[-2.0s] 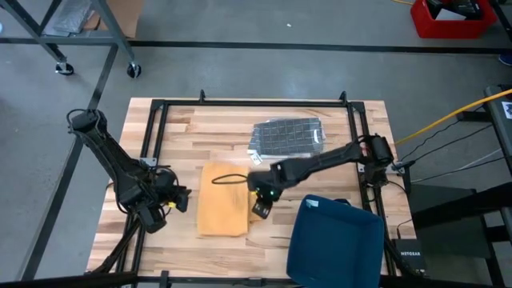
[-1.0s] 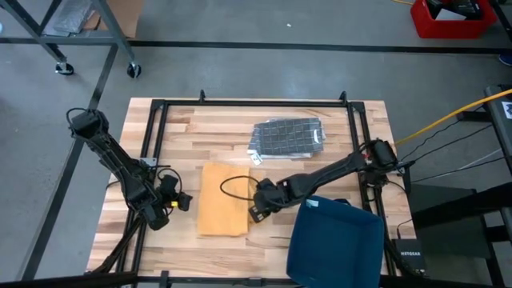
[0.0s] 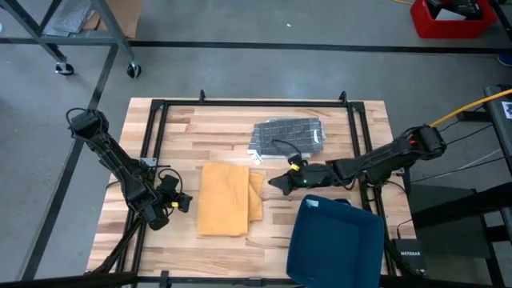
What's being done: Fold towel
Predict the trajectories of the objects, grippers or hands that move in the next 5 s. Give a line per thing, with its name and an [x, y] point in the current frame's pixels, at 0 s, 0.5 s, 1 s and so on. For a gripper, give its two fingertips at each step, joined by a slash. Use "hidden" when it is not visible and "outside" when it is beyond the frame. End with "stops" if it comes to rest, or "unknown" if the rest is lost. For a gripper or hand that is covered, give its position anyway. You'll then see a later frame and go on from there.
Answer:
orange towel: [229, 199] [229, 199] [229, 199] [229, 199] [229, 199] [229, 199] [227, 199] [225, 201] [226, 196] [232, 178] [244, 154]
robot's left gripper: [189, 197]/[193, 199] [194, 196]/[198, 197] [197, 192]/[201, 193] [201, 192]/[205, 193] [200, 192]/[204, 193] [199, 193]/[204, 195] [201, 195]/[206, 196] [209, 199]/[213, 201] [217, 192]/[218, 192] [230, 175]/[230, 175] [242, 151]/[242, 151]
robot's right gripper: [269, 182]/[271, 181] [259, 187]/[261, 186] [255, 194]/[258, 194] [259, 197]/[263, 198] [258, 197]/[263, 199] [257, 198]/[261, 199] [247, 200]/[251, 202] [235, 202]/[238, 201] [235, 192]/[235, 192] [236, 178]/[236, 178] [250, 153]/[250, 153]

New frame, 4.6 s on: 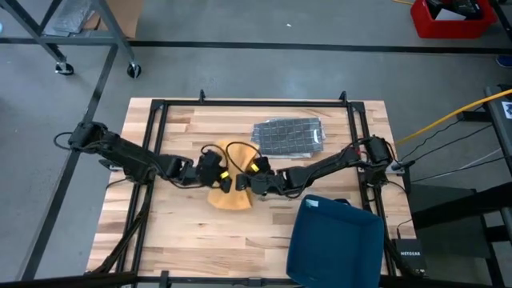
orange towel: [234, 174] [247, 149] [268, 142] [279, 140] stops
robot's left gripper: [233, 171]/[233, 171] [245, 146]/[245, 146] [263, 139]/[263, 139] [276, 137]/[276, 137] [267, 128]/[268, 129] [261, 126]/[264, 129] [260, 127]/[264, 130] [260, 126]/[263, 131] [265, 128]/[267, 133] [268, 129]/[269, 134] [265, 137]/[266, 143]
robot's right gripper: [238, 174]/[238, 174] [253, 148]/[254, 148] [273, 137]/[273, 137] [290, 133]/[290, 133] [297, 131]/[297, 131] [304, 135]/[304, 135] [308, 136]/[308, 136] [304, 137]/[313, 136] [300, 129]/[309, 127] [282, 131]/[291, 128] [294, 143]/[302, 139]

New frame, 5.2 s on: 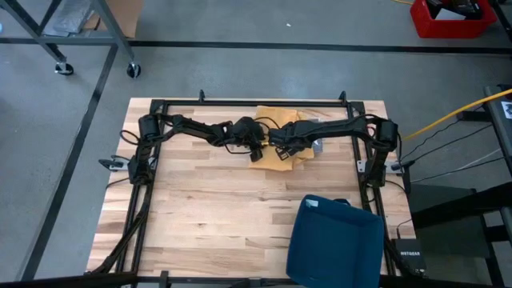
orange towel: [280, 138] [280, 138] [279, 138] [279, 138] [275, 144] [253, 160] [233, 162] stops
gray checkered towel: [286, 137] [286, 137] [286, 137] [286, 137] [283, 142] [264, 156] [247, 163] stops
light gray towel: [286, 139] [286, 139] [286, 139] [286, 139] [284, 144] [266, 157] [250, 165] stops
robot's left gripper: [264, 139]/[266, 144] [269, 128]/[271, 134] [277, 121]/[278, 127] [271, 133]/[273, 138] [264, 150]/[267, 154] [242, 162]/[244, 167] [219, 157]/[221, 162] [210, 154]/[213, 159] [214, 169]/[218, 174] [229, 175]/[235, 177] [227, 158]/[233, 159]
robot's right gripper: [295, 146]/[302, 142] [294, 134]/[302, 129] [291, 116]/[300, 112] [285, 104]/[293, 99] [286, 92]/[295, 86] [291, 97]/[300, 90] [290, 107]/[298, 100] [284, 134]/[289, 127] [289, 149]/[292, 141] [281, 141]/[284, 133] [275, 128]/[279, 121]

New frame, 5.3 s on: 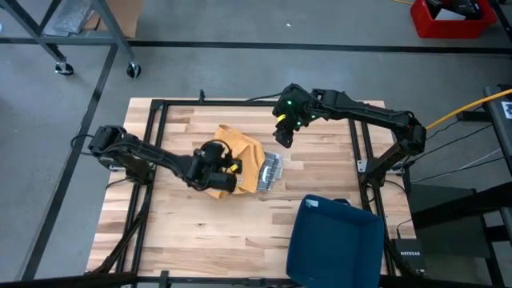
orange towel: [230, 162] [230, 162] [230, 162] [230, 162] [230, 162] [229, 162] [234, 171] stops
gray checkered towel: [244, 164] [244, 164] [244, 164] [244, 164] [244, 164] [242, 167] [244, 183] stops
light gray towel: [247, 166] [247, 166] [247, 166] [247, 166] [247, 166] [245, 169] [247, 184] stops
robot's left gripper: [226, 149]/[233, 151] [223, 152]/[229, 153] [224, 175]/[230, 177] [205, 187]/[211, 187] [214, 202]/[220, 201] [221, 192]/[227, 191] [217, 188]/[223, 188] [209, 198]/[215, 199] [209, 184]/[215, 184] [193, 174]/[200, 175] [200, 171]/[207, 170]
robot's right gripper: [274, 135]/[277, 128] [278, 134]/[282, 126] [273, 133]/[276, 127] [257, 137]/[261, 135] [259, 137]/[263, 134] [260, 155]/[266, 153] [261, 187]/[265, 183] [272, 181]/[275, 176] [272, 174]/[275, 168] [267, 170]/[271, 164] [266, 166]/[271, 161]

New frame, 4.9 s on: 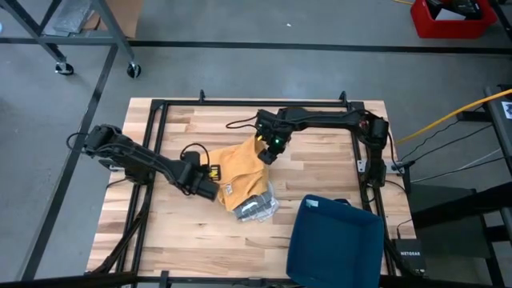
orange towel: [238, 172] [238, 174] [244, 177] [248, 181] [251, 182] [252, 179] [254, 176] [258, 175] [265, 177] [271, 187] [284, 202]
gray checkered towel: [245, 186] [245, 186] [251, 188] [256, 190] [260, 191] [260, 191] [262, 190] [266, 191] [274, 195] [282, 205] [300, 224]
light gray towel: [247, 187] [247, 187] [254, 188] [261, 189] [266, 189] [268, 187] [271, 186] [274, 187] [283, 191] [292, 200] [314, 212]
robot's left gripper: [198, 169]/[205, 169] [205, 178]/[211, 177] [223, 182]/[228, 181] [240, 186]/[244, 184] [246, 178]/[249, 177] [251, 176]/[254, 175] [254, 172]/[254, 172] [260, 169]/[260, 169] [267, 169]/[267, 169] [270, 176]/[270, 176] [290, 194]/[290, 194]
robot's right gripper: [266, 164]/[270, 159] [266, 170]/[271, 165] [264, 179]/[268, 174] [258, 184]/[262, 181] [254, 183]/[258, 180] [255, 180]/[259, 177] [257, 181]/[261, 177] [262, 178]/[265, 174] [267, 177]/[270, 172] [271, 185]/[273, 180] [280, 196]/[282, 189]

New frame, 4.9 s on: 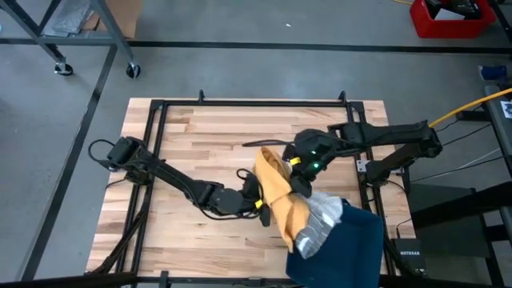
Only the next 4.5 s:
orange towel: [282, 198] [293, 218] [302, 235] [315, 244] [322, 242] [320, 225] [315, 226] [308, 208] [309, 199] [310, 196]
gray checkered towel: [298, 219] [309, 242] [318, 259] [330, 266] [336, 262] [330, 244] [321, 243] [316, 224] [316, 215] [316, 211]
light gray towel: [312, 207] [324, 230] [331, 250] [342, 259] [346, 258] [335, 241] [326, 241] [321, 224] [321, 215] [322, 212]
blue fabric bin: [336, 244] [336, 244] [336, 244] [336, 244] [335, 244] [332, 241] [328, 241] [323, 224] [322, 216] [322, 211]
robot's left gripper: [286, 191]/[286, 191] [297, 210]/[297, 210] [304, 230]/[305, 230] [317, 245]/[317, 245] [319, 243]/[319, 243] [314, 219]/[314, 219] [307, 222]/[308, 222] [301, 196]/[301, 196] [298, 179]/[298, 180] [296, 175]/[296, 175]
robot's right gripper: [278, 193]/[280, 186] [289, 213]/[292, 205] [298, 230]/[302, 222] [311, 241]/[314, 236] [322, 238]/[326, 233] [323, 221]/[327, 217] [316, 236]/[319, 232] [314, 217]/[318, 213] [320, 203]/[323, 199] [332, 207]/[335, 203]

